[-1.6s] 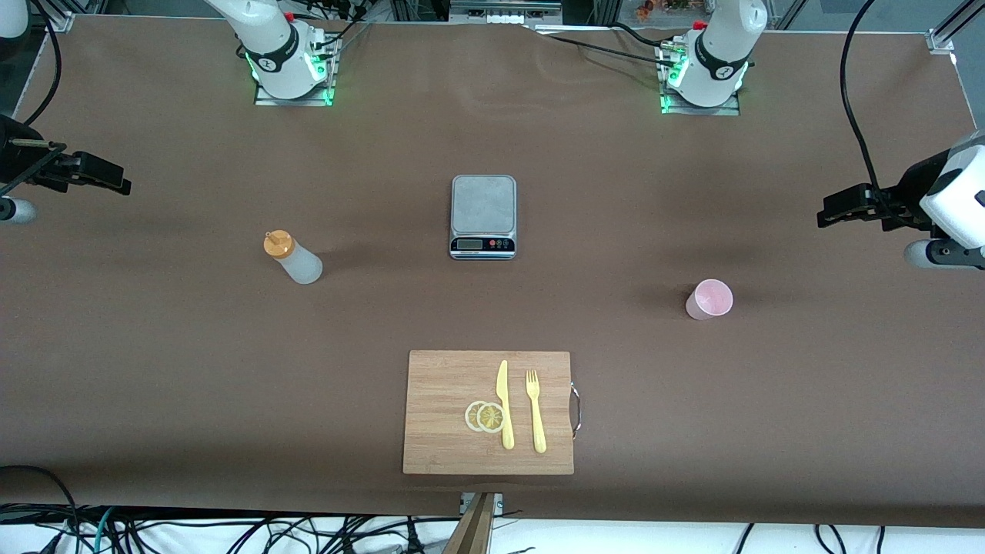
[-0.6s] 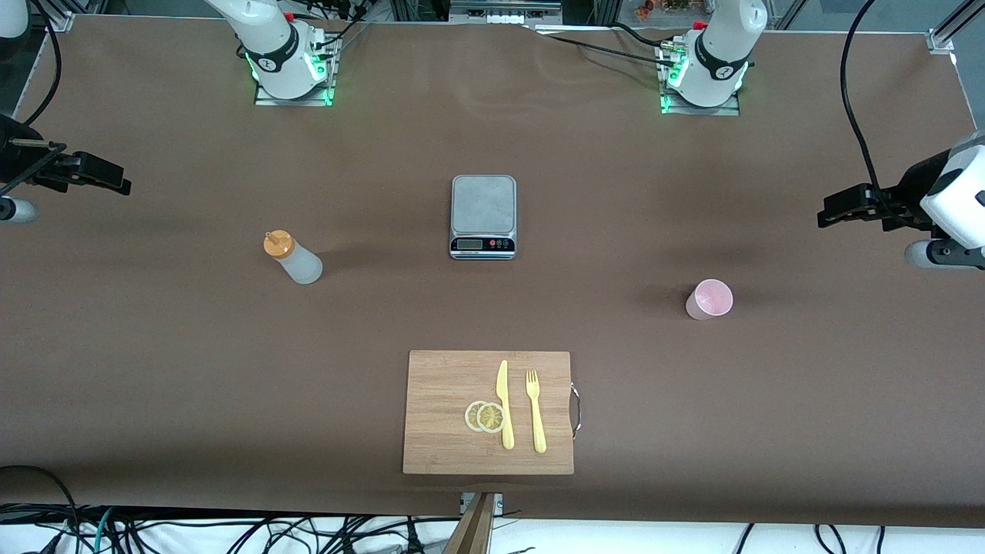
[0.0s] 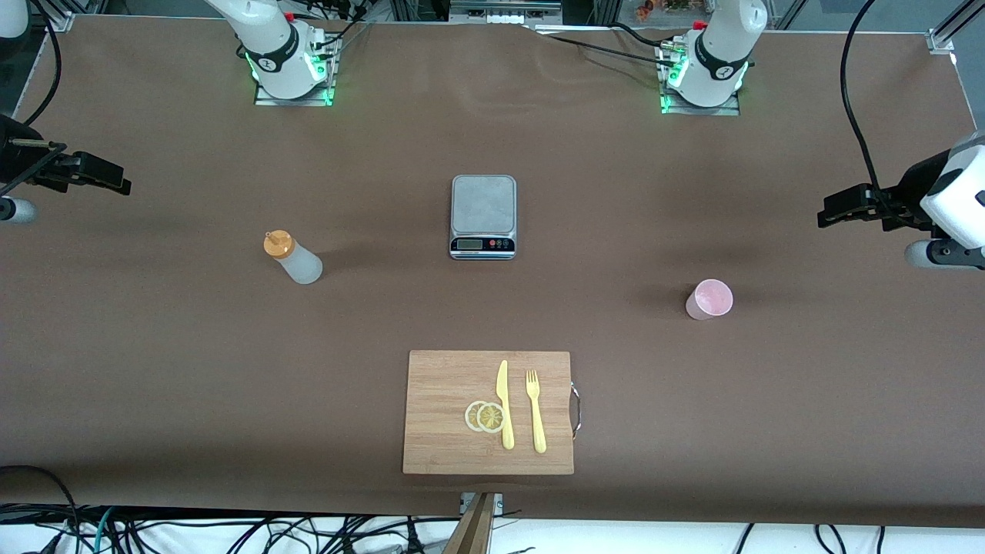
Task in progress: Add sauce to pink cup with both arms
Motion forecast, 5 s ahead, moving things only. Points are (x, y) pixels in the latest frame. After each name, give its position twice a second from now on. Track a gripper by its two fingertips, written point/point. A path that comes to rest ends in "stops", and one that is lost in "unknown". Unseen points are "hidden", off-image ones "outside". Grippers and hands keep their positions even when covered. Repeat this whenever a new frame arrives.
pink cup: (709, 299) (709, 299) (709, 299) (709, 299) (709, 299) (709, 299) (705, 297) (700, 296) (624, 275) (516, 212) (489, 190)
robot's left gripper: (821, 221)/(880, 224) (820, 223)/(879, 226) (807, 227)/(865, 230) (752, 277)/(801, 280) (723, 300)/(766, 303) (714, 301)/(754, 303) (712, 299)/(737, 301) (716, 299)/(718, 299) (636, 276)/(637, 277) (536, 213)/(538, 213) (505, 187)/(507, 187)

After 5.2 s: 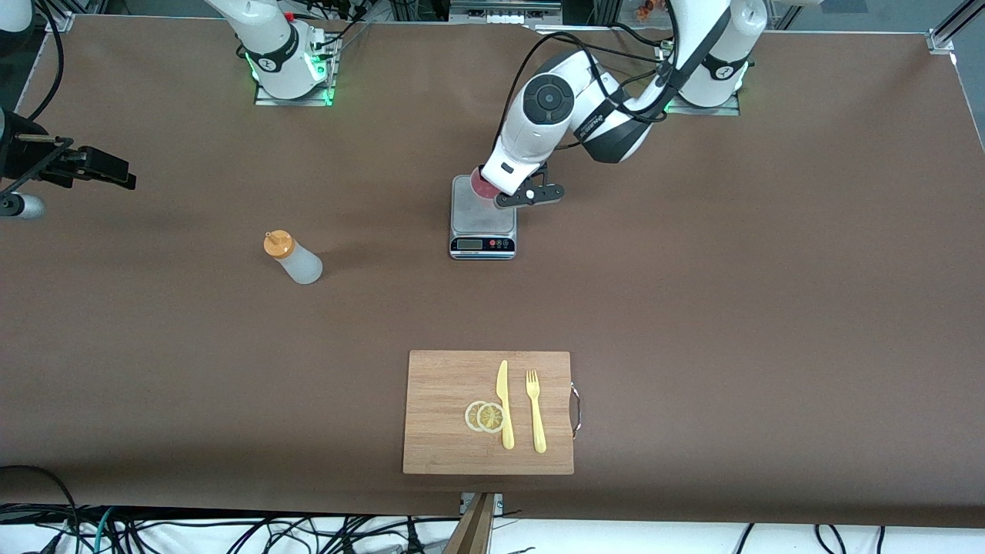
robot's left gripper: (502, 182)/(503, 182) (498, 180)/(499, 180) (500, 186)/(501, 185) (482, 191)/(508, 186) (523, 214)/(571, 212) (673, 252)/(728, 251) (814, 232)/(874, 237) stops
robot's right gripper: (73, 182)/(131, 184) (73, 182)/(131, 184) (74, 182)/(132, 183) (77, 183)/(135, 183) (77, 182)/(136, 183) (86, 185)/(144, 184) (133, 206)/(179, 183) (151, 229)/(176, 188) (191, 242)/(202, 197) (231, 261)/(232, 218) (266, 273)/(267, 233)

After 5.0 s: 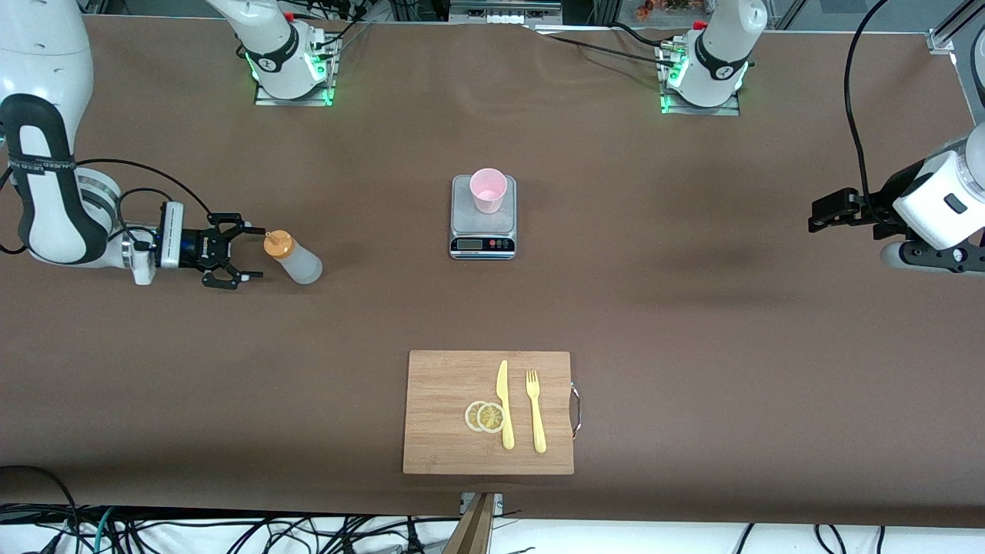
sauce bottle with orange cap: (294, 257) (294, 257) (301, 255) (321, 246) (355, 224) (384, 201) (403, 185) (419, 169) (423, 153) stops
robot's right gripper: (264, 273)/(266, 233) (292, 273)/(292, 236) (306, 260)/(305, 241) (332, 260)/(329, 243) (367, 227)/(363, 210) (388, 214)/(387, 197) (417, 191)/(419, 175) (424, 183)/(426, 169) (426, 169)/(428, 157) stops

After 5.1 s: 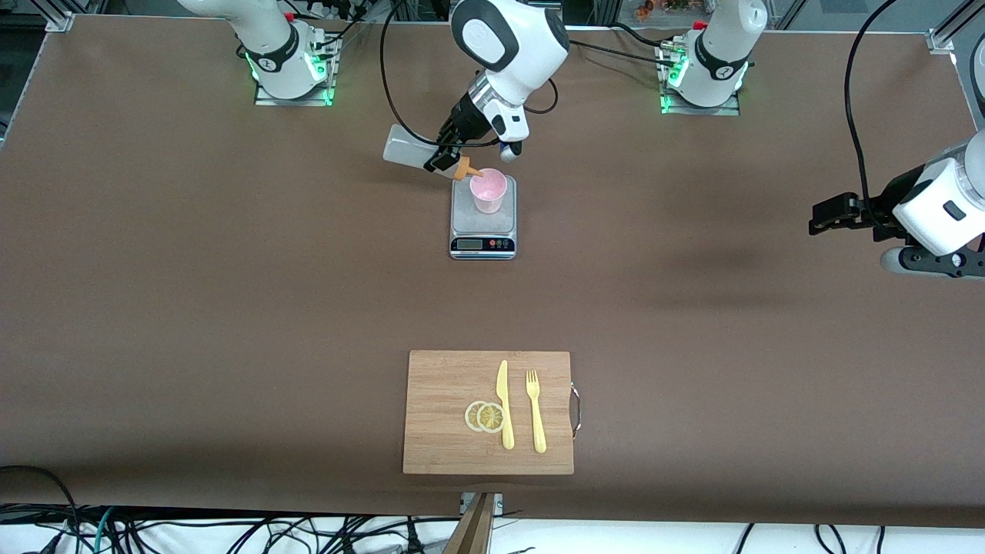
sauce bottle with orange cap: (426, 154) (428, 157) (429, 161) (427, 167) (424, 173) (415, 180) (404, 189) (390, 197) (362, 204) (328, 215) (314, 229)
robot's right gripper: (428, 169)/(430, 158) (428, 174)/(431, 163) (433, 175)/(438, 164) (434, 185)/(440, 173) (431, 191)/(438, 179) (418, 193)/(425, 178) (411, 201)/(416, 185) (393, 210)/(397, 192) (368, 216)/(368, 198) (337, 219)/(334, 203) (324, 233)/(319, 218)

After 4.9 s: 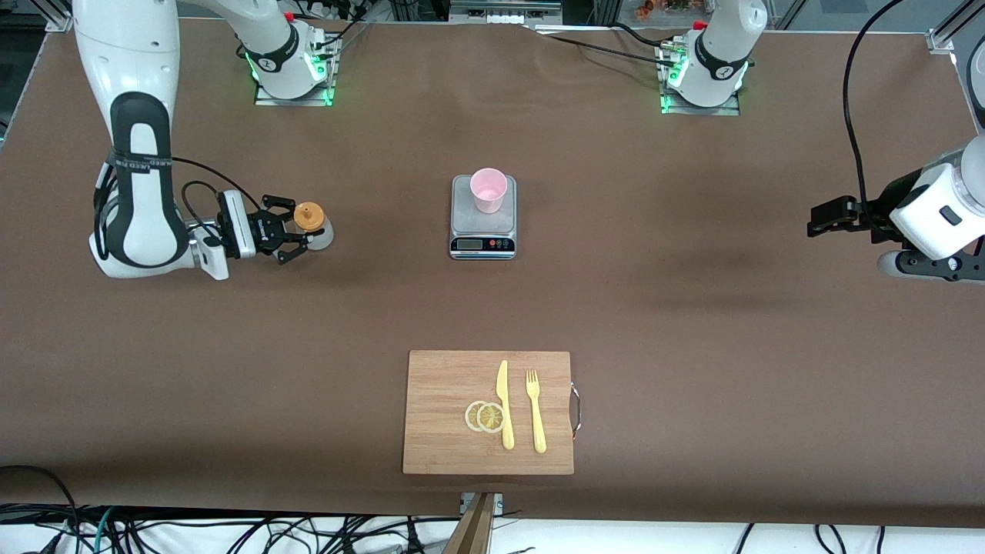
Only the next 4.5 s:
sauce bottle with orange cap: (314, 226) (314, 239) (314, 249) stops
robot's right gripper: (325, 229)/(320, 214) (332, 242)/(328, 227) (324, 252)/(319, 237) (322, 259)/(311, 228) (289, 264)/(274, 227) (245, 257)/(228, 213) (215, 239)/(202, 190) (183, 234)/(200, 187) (139, 210)/(187, 183) (129, 188)/(185, 185)

